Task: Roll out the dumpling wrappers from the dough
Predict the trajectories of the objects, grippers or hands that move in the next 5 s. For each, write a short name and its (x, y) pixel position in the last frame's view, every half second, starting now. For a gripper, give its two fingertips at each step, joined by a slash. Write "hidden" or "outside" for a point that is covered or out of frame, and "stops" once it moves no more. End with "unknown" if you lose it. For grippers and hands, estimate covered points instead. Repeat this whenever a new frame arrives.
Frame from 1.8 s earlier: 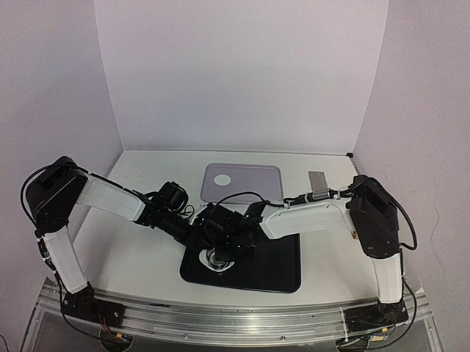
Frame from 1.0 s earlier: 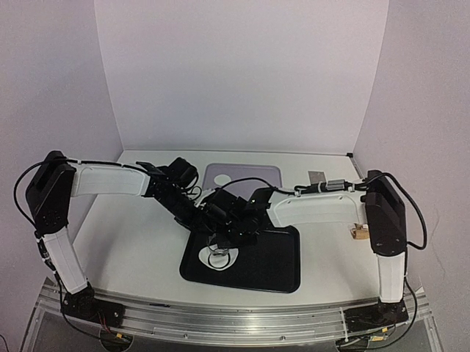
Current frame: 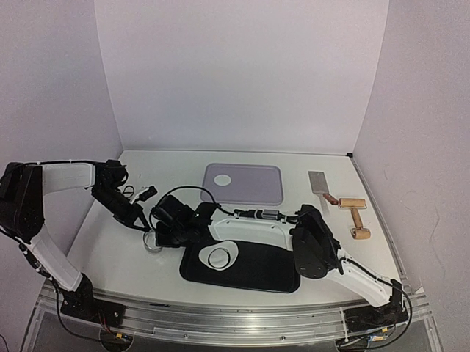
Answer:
metal ring cutter: (154, 241) (154, 245) (157, 242) (157, 238) (157, 233) (157, 223) (163, 222) (162, 213) (154, 212) stops
robot's left gripper: (148, 229)/(149, 229) (150, 233)/(151, 233) (152, 231)/(152, 231) (153, 224)/(154, 225) (151, 223)/(156, 229) (150, 212)/(158, 221) (151, 210)/(159, 219) (150, 210)/(159, 219) (150, 204)/(158, 214) stops
robot's right gripper: (162, 240)/(163, 240) (155, 246)/(164, 246) (146, 239)/(167, 238) (158, 226)/(181, 225) (217, 197)/(243, 199) (296, 247)/(320, 246) (295, 249)/(318, 249) (293, 254)/(309, 252) (291, 244)/(295, 243) stops

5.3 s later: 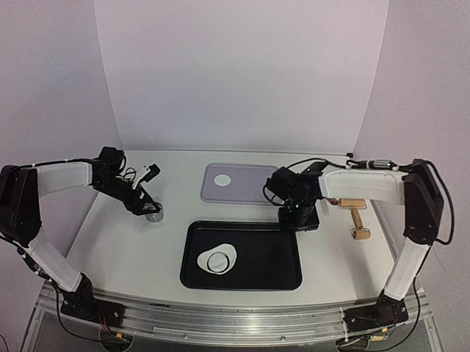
metal spatula with wooden handle: (322, 188) (322, 188) (322, 188) (322, 187) (306, 184) (284, 200) (281, 231) (285, 247) (284, 258) (280, 267) (277, 269)
robot's left gripper: (151, 201)/(159, 210) (164, 194)/(171, 205) (169, 197)/(175, 208) (171, 196)/(177, 206) (187, 199)/(192, 212) (201, 215)/(205, 226) (204, 217)/(206, 224) (205, 222)/(205, 226) stops
robot's right gripper: (285, 231)/(304, 228) (321, 185)/(346, 187) (323, 200)/(335, 200) (325, 202)/(331, 201) (334, 162)/(340, 159) (322, 218)/(324, 210) (316, 243)/(318, 235) (321, 256)/(322, 248) (320, 264)/(321, 256) (319, 277)/(321, 270) (312, 280)/(314, 273)

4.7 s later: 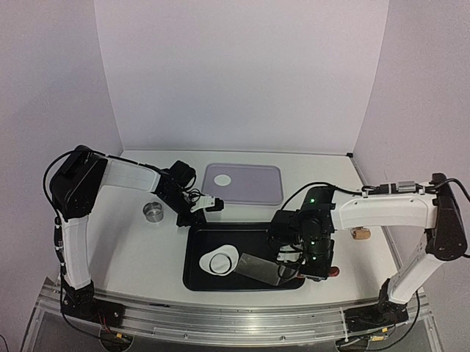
white dough scrap ring: (219, 260) (219, 260) (219, 260) (218, 260) (217, 260) (211, 256) (201, 263) (184, 281) stops
metal spatula with wooden handle: (278, 270) (276, 268) (275, 267) (271, 268) (267, 265) (254, 255) (236, 260) (226, 281) (228, 274) (243, 270) (255, 281)
robot's right gripper: (316, 279)/(318, 272) (311, 279)/(313, 272) (309, 278)/(311, 272) (305, 279)/(307, 273) (299, 275)/(301, 269) (287, 265)/(289, 259) (273, 270)/(275, 263) (268, 286)/(268, 279) (271, 277)/(272, 270) (290, 273)/(292, 265) (298, 301)/(301, 293)

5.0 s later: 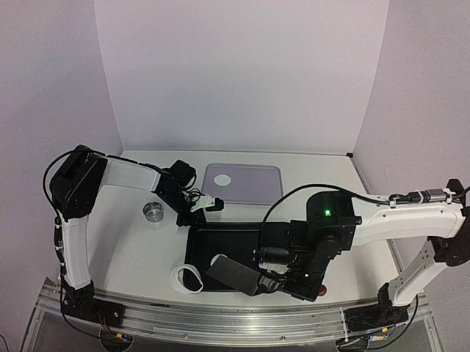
white dough scrap ring: (187, 279) (187, 279) (187, 279) (182, 272) (181, 268) (175, 263) (174, 244) (203, 228) (271, 219) (285, 234) (273, 231)
metal spatula with wooden handle: (255, 279) (259, 305) (239, 309) (232, 287) (215, 286) (203, 283) (197, 263) (226, 251) (293, 243) (310, 254) (298, 259)
robot's right gripper: (297, 296)/(300, 288) (301, 323)/(304, 315) (278, 329)/(281, 321) (264, 311)/(269, 304) (248, 312)/(252, 306) (233, 310)/(238, 304) (232, 297)/(237, 291) (261, 288)/(267, 283) (311, 280)/(319, 277) (323, 286)/(331, 283) (307, 291)/(315, 288)

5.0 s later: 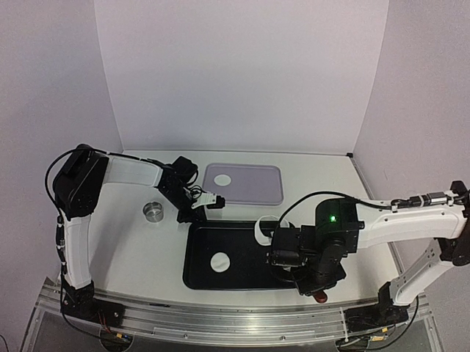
round white dough wrapper: (220, 263) (220, 263) (220, 261) (220, 261) (220, 261) (218, 262) (213, 260) (213, 260) (212, 262) (208, 266) (202, 272)
metal spatula with wooden handle: (297, 260) (275, 241) (264, 228) (263, 239) (264, 249) (267, 257) (266, 263) (264, 245) (254, 247) (256, 256) (254, 263)
robot's right gripper: (307, 291)/(315, 288) (300, 280)/(308, 277) (287, 253)/(292, 245) (300, 252)/(302, 244) (299, 258)/(300, 250) (303, 264)/(304, 256) (306, 271)/(306, 263) (300, 252)/(301, 245) (289, 254)/(290, 247) (296, 262)/(297, 255) (294, 268)/(294, 260)

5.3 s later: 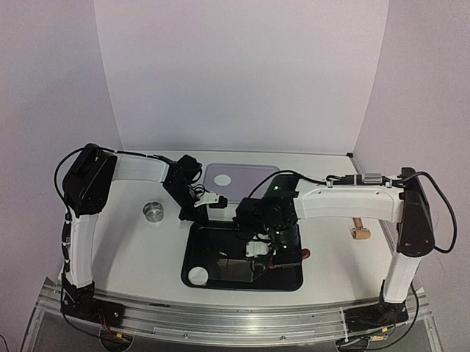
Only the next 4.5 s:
round white dough wrapper: (198, 276) (197, 276) (196, 274) (195, 269) (203, 251) (227, 217) (244, 190) (251, 182) (255, 179) (258, 179)
metal spatula with wooden handle: (253, 267) (245, 271) (237, 274) (233, 272) (240, 259) (260, 230) (274, 202) (278, 191) (279, 184) (282, 182)
robot's right gripper: (289, 265)/(288, 258) (280, 270)/(280, 263) (270, 273)/(270, 266) (267, 279)/(268, 272) (272, 277)/(273, 271) (295, 246)/(297, 240) (303, 218)/(307, 213) (298, 199)/(301, 194) (303, 198)/(306, 192) (305, 191)/(307, 186)

